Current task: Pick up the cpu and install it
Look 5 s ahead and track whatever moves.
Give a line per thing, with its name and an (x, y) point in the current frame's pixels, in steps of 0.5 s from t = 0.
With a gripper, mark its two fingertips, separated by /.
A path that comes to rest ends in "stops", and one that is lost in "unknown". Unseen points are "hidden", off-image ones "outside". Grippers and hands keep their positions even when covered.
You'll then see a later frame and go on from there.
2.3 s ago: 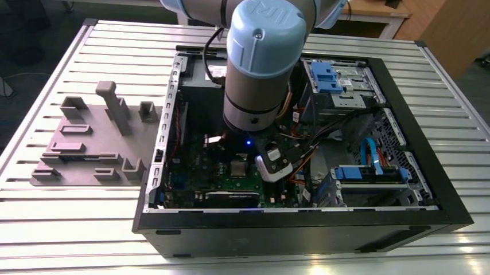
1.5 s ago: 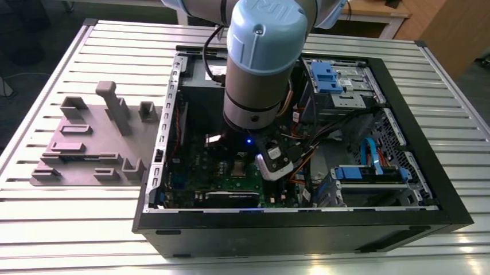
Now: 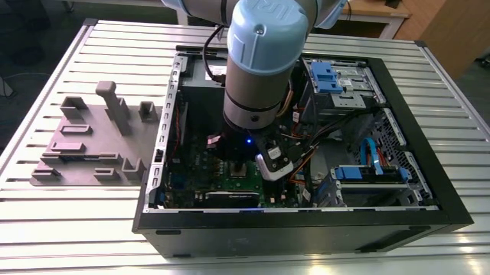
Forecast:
gripper: (241, 169)/(241, 169) (241, 169)/(241, 169) (241, 169)/(241, 169) (241, 165)/(241, 165) (242, 159)/(242, 159) stops

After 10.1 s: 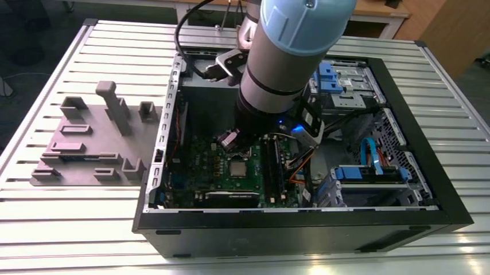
gripper: (245, 151)/(245, 151) (245, 151)/(245, 151) (245, 151)/(245, 151) (246, 151)/(246, 151) (251, 151)/(250, 151) (256, 152)/(256, 152) (255, 152)/(255, 152) (255, 152)/(255, 152) stops

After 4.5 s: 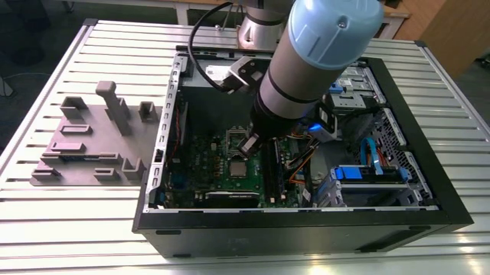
gripper: (257, 150)/(257, 150) (258, 150)/(258, 150) (259, 145)/(259, 145) (261, 143)/(261, 143) (262, 142)/(262, 142) (262, 141)/(262, 141) (262, 140)/(262, 140) (262, 139)/(262, 139) stops

